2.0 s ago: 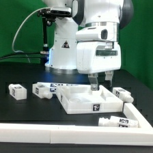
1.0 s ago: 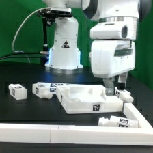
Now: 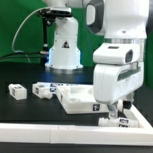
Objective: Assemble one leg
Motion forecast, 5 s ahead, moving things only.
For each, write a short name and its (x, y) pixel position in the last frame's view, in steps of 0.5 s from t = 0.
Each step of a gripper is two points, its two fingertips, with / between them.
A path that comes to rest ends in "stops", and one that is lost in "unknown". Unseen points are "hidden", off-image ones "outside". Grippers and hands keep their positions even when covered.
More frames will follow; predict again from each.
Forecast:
white table leg with tags: (119, 123) (119, 123) (118, 121) (117, 120) (83, 104) (65, 98) (31, 103) (25, 105) (25, 107) (25, 109) (25, 109)
gripper: (115, 118)/(126, 110) (112, 124)/(123, 115) (112, 129)/(122, 120) (114, 126)/(119, 122) (69, 100)/(75, 97) (68, 101)/(74, 99) (25, 103)/(33, 100) (17, 106)/(25, 103) (19, 93)/(39, 89) (48, 85)/(70, 83) (51, 95)/(72, 93)

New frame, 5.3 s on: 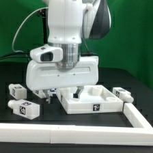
white square tabletop: (88, 99) (86, 97) (84, 95) (88, 90) (86, 93) (93, 105) (96, 111) (102, 116) (103, 118) stops
white table leg with tags: (18, 92) (16, 91) (15, 91) stops
white table leg with tags: (42, 91) (38, 91) (34, 91) (34, 91) (34, 91) hidden hidden hidden hidden (34, 91) (34, 91)
gripper: (51, 104)/(73, 101) (57, 104)/(65, 103) (60, 102)/(62, 101) (57, 95)/(59, 95) (55, 98)/(57, 98) (62, 115)/(64, 115) (62, 116)/(64, 116) (67, 123)/(70, 123) (64, 122)/(73, 122) (53, 102)/(79, 102) (49, 99)/(75, 95)

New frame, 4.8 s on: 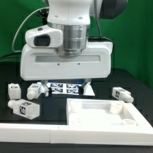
white table leg with tags: (25, 109) (25, 109) (25, 109) (25, 109) (25, 109) (25, 109) (26, 108) (26, 108) (26, 108) (28, 107) (36, 98)
gripper: (51, 96)/(78, 95) (28, 102)/(51, 96) (21, 105)/(41, 100) (22, 102)/(43, 98) (31, 105)/(52, 99) (24, 106)/(45, 100) (20, 108)/(41, 101) (14, 107)/(35, 101) (13, 109)/(34, 105) (15, 113)/(36, 108) (21, 111)/(31, 109)

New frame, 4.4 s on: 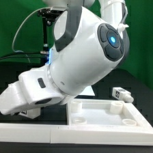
white table leg with tags: (26, 108) (34, 100) (43, 91) (62, 88) (80, 86) (98, 83) (114, 82) (120, 88) (126, 94) (131, 100) (133, 104)
gripper: (15, 113)/(36, 108) (21, 111)/(31, 109) (37, 94)/(47, 94) (57, 90)/(67, 91) (81, 81)/(93, 83) (91, 81)/(103, 82) (102, 75)/(115, 75) (104, 82)/(116, 83) (116, 87)/(128, 88) (125, 93)/(138, 93) (128, 98)/(141, 98)

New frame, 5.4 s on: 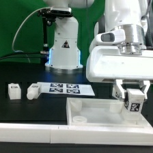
gripper: (128, 101)/(140, 101) (128, 101)/(140, 101) (120, 102)/(147, 102) (120, 102)/(149, 101) (119, 102)/(142, 102) (124, 101)/(137, 103) (129, 101)/(140, 104) (134, 102)/(141, 105) (125, 99)/(151, 105) (120, 100)/(150, 104) (125, 101)/(145, 104)

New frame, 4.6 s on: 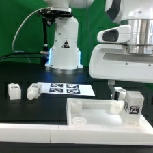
gripper: (119, 100)/(150, 104) (125, 101)/(145, 104) (129, 100)/(140, 103) (133, 101)/(137, 104) (121, 101)/(143, 106) (115, 102)/(145, 105) (122, 102)/(139, 105) (126, 102)/(136, 105) (132, 103)/(133, 106) (123, 100)/(144, 106) (117, 100)/(146, 106)

